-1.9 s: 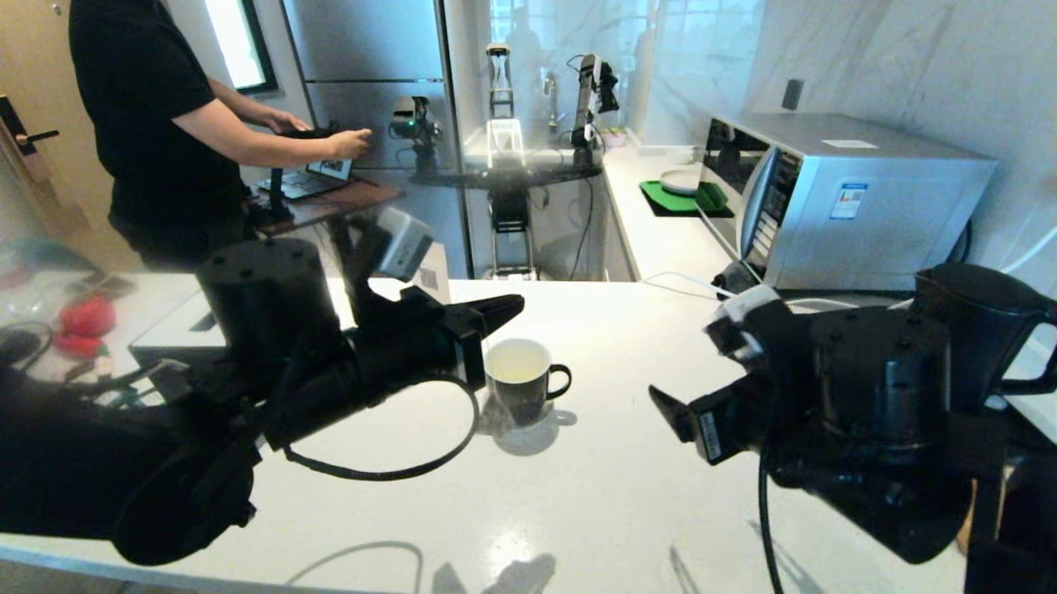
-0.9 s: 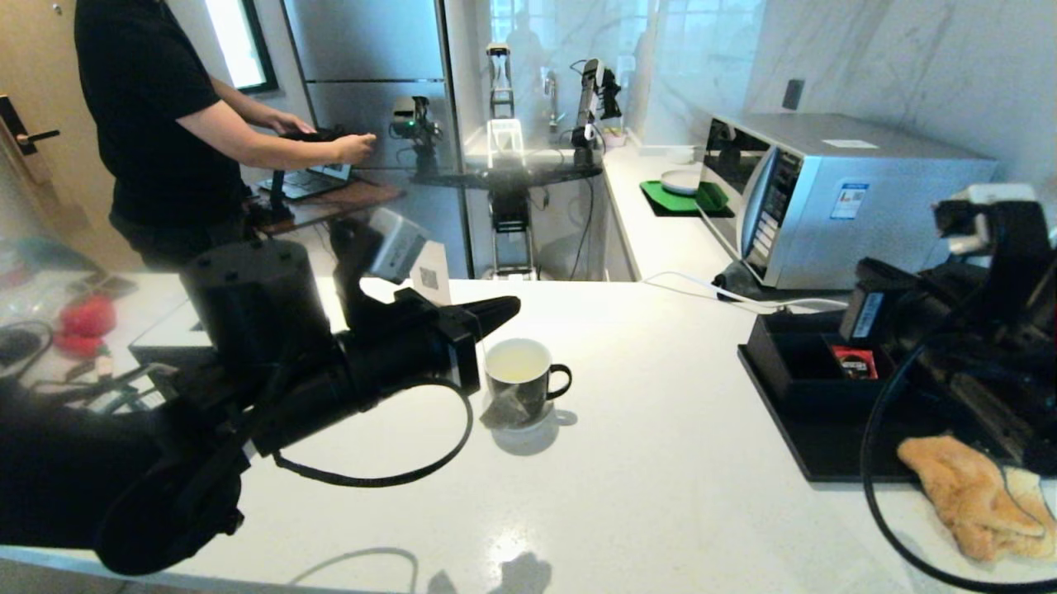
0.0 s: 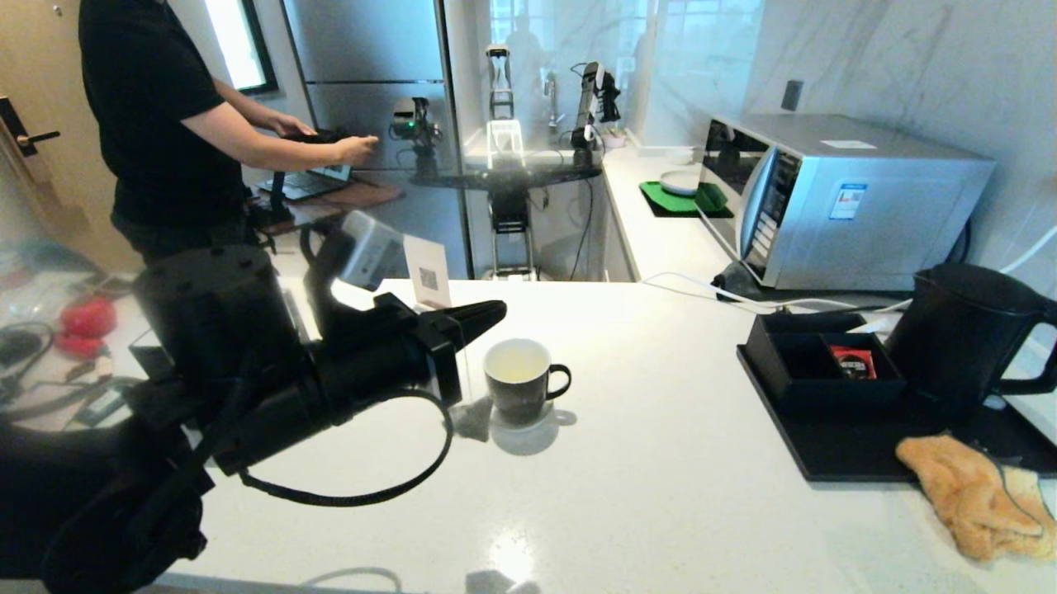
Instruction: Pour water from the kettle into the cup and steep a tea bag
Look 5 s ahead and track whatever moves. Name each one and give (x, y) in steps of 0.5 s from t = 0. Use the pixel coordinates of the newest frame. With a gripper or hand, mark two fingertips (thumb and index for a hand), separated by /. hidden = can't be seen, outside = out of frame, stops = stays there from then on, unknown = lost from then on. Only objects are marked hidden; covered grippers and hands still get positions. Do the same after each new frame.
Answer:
pyramid tea bag: (474, 421) (476, 433) (449, 402) (449, 388) (473, 361) (486, 334) (489, 331) (496, 346) (504, 358) (513, 370) (514, 373)
hand on the right: (363, 139)/(378, 139) (362, 137)/(377, 137) (357, 133)/(372, 130) (350, 128)/(365, 123) (351, 131)/(365, 127) (357, 136)/(370, 134) (364, 144)/(378, 143) (366, 145)/(381, 145) (365, 143)/(379, 142) (364, 140)/(377, 138) (345, 117)/(358, 112)
robot's left gripper: (504, 300)/(506, 301) (496, 297)/(498, 298) (482, 290)/(484, 290) (468, 274)/(470, 275) (482, 233)/(483, 234) (504, 220)/(506, 220) (512, 243)/(513, 243) (519, 264)/(520, 265) (522, 280)/(524, 281) (527, 299)/(529, 300) (529, 309)/(530, 310)

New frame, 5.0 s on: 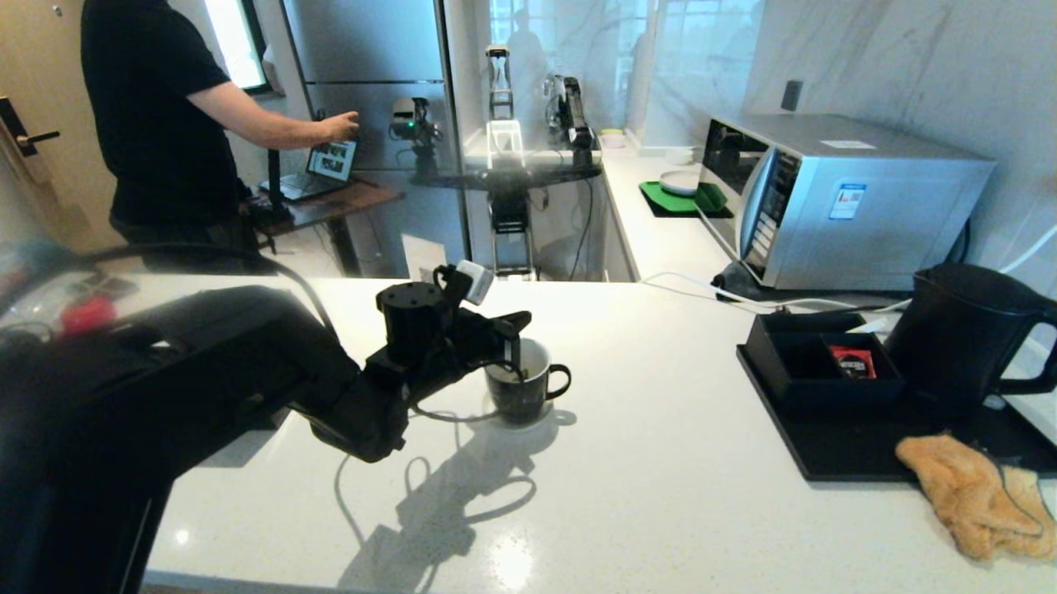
pyramid tea bag: (514, 373) (512, 362) (514, 345) (512, 352) (515, 365) (518, 373) (517, 370) (515, 354) (509, 348) (510, 362) (514, 368)
hand on the right: (345, 117)/(358, 112) (337, 109)/(350, 104) (335, 112)/(348, 106) (345, 117)/(358, 111) (352, 121)/(365, 114) (357, 125)/(371, 120) (362, 128)/(377, 125) (362, 128)/(377, 124) (357, 121)/(371, 117) (346, 119)/(358, 114) (346, 126)/(357, 121)
hand on the left: outside outside (271, 122)/(287, 119) (286, 127)/(303, 125) (293, 130)/(311, 128) (297, 131)/(314, 131) (300, 133)/(316, 133) (300, 133)/(316, 133) (294, 130)/(310, 130) outside outside
robot's left gripper: (529, 309)/(530, 310) (529, 283)/(530, 283) (527, 255)/(529, 255) (527, 257)/(529, 258) (528, 290)/(530, 290) (532, 305)/(533, 305) (533, 296)/(535, 297) (528, 261)/(530, 262) (524, 251)/(526, 252) (527, 279)/(529, 279) (534, 315)/(536, 316)

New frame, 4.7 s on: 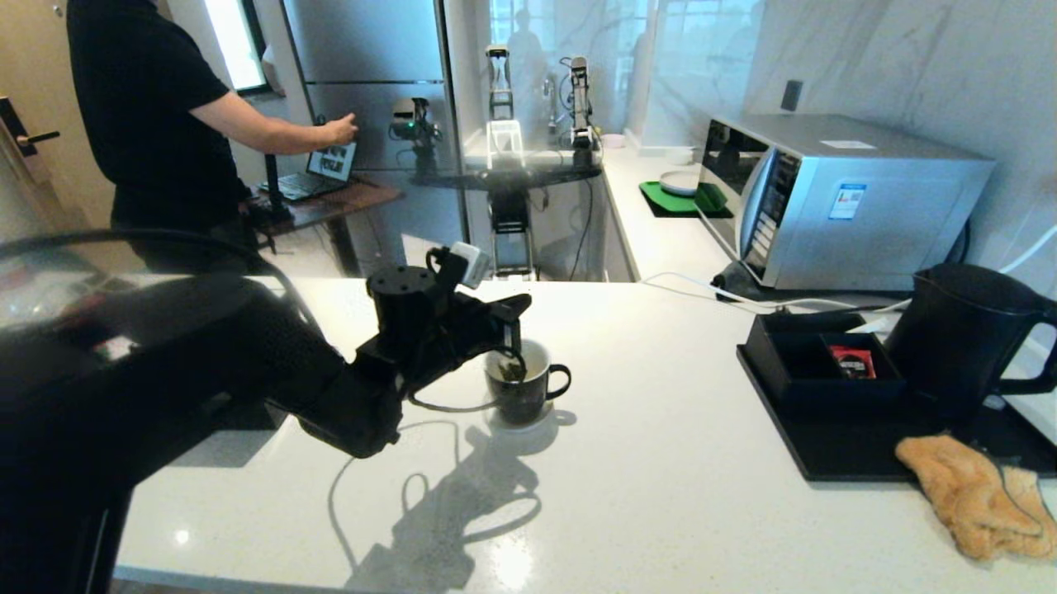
pyramid tea bag: (512, 368) (515, 367) (518, 367) (517, 358) (507, 333) (487, 321) (429, 317) (388, 324) (363, 327) (341, 324) (304, 319)
hand on the right: (342, 119)/(353, 114) (347, 129)/(359, 124) (353, 140)/(365, 135) (356, 145)/(368, 140) (353, 140)/(367, 135) (344, 128)/(356, 123) (330, 119)/(342, 112) (331, 121)/(342, 115) (335, 129)/(350, 127) (342, 142)/(358, 144) (347, 146)/(363, 148)
robot's left gripper: (529, 292)/(531, 292) (535, 321)/(537, 321) (537, 313)/(539, 314) (531, 275)/(533, 276) (516, 233)/(518, 234) (491, 210)/(493, 210) (445, 204)/(446, 204) (396, 201)/(397, 202) (352, 201)/(354, 201) (319, 201)/(321, 201) (280, 197)/(282, 197)

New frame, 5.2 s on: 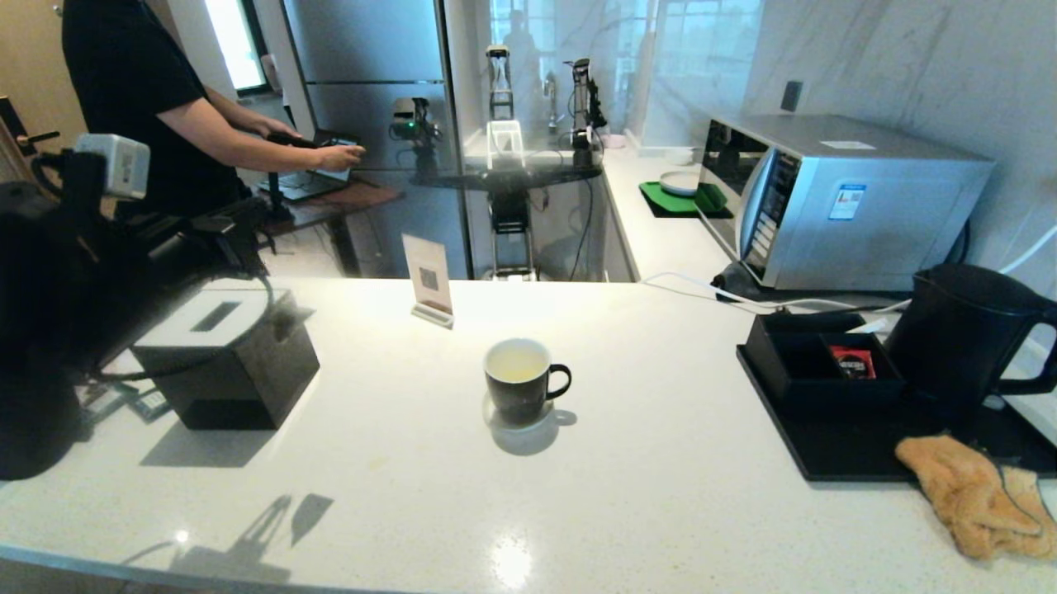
pyramid tea bag: (287, 317) (239, 295) (212, 270) (218, 261) (222, 265) (221, 281) (228, 292) (231, 300) (209, 300) (199, 304) (201, 309)
hand on the right: (348, 147)/(365, 148) (342, 139)/(358, 138) (335, 129)/(349, 125) (335, 127)/(346, 123) (338, 134)/(348, 130) (340, 144)/(351, 139) (345, 148)/(356, 143) (347, 150)/(358, 145) (347, 147)/(359, 142) (326, 127)/(336, 120) (276, 116)/(289, 110)
hand on the left: (286, 137)/(304, 140) (281, 134)/(299, 137) (274, 130)/(292, 134) outside outside outside outside outside outside outside (215, 140)/(230, 142)
robot's left gripper: (260, 197)/(262, 197) (220, 186)/(222, 186) (192, 158)/(194, 158) (182, 151)/(184, 151) (182, 166)/(184, 166) (190, 185)/(192, 185) (196, 199)/(198, 199) (202, 220)/(204, 219) (190, 210)/(192, 210) (174, 210)/(176, 210) (177, 215)/(179, 215)

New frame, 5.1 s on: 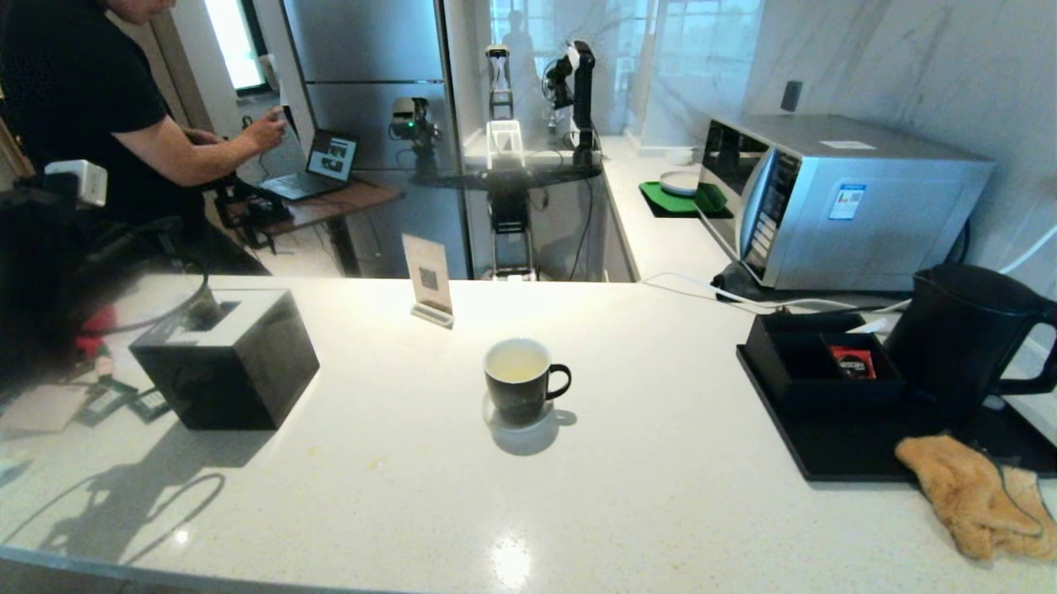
hand on the right: (269, 115)/(282, 109) (263, 119)/(278, 115) (293, 107)/(306, 102) (318, 99)/(329, 92) (324, 98)/(336, 92) (331, 98)/(343, 91) (336, 99)/(349, 92) stops
hand on the left: (215, 140)/(230, 142) (219, 140)/(234, 140) outside outside outside (281, 129)/(297, 132) (283, 130)/(300, 133) stops
robot's left gripper: (178, 216)/(179, 216) (187, 223)/(190, 223) (197, 231)/(199, 231) (206, 237)/(207, 237) (210, 240)/(212, 240) (207, 245)/(217, 244) (185, 243)/(233, 238) (171, 237)/(235, 230) (166, 227)/(238, 220) (176, 230)/(224, 227) (168, 247)/(171, 247)

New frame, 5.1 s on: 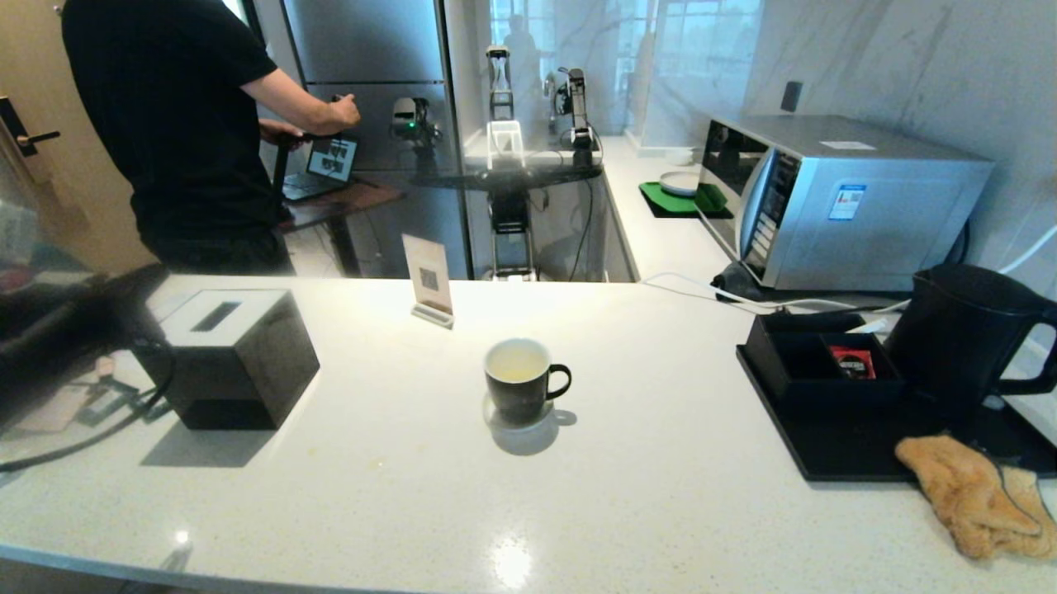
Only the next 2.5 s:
robot's left gripper: (165, 263)/(167, 263) (152, 321)/(155, 321) (115, 441)/(118, 441) (59, 581)/(62, 581) outside outside

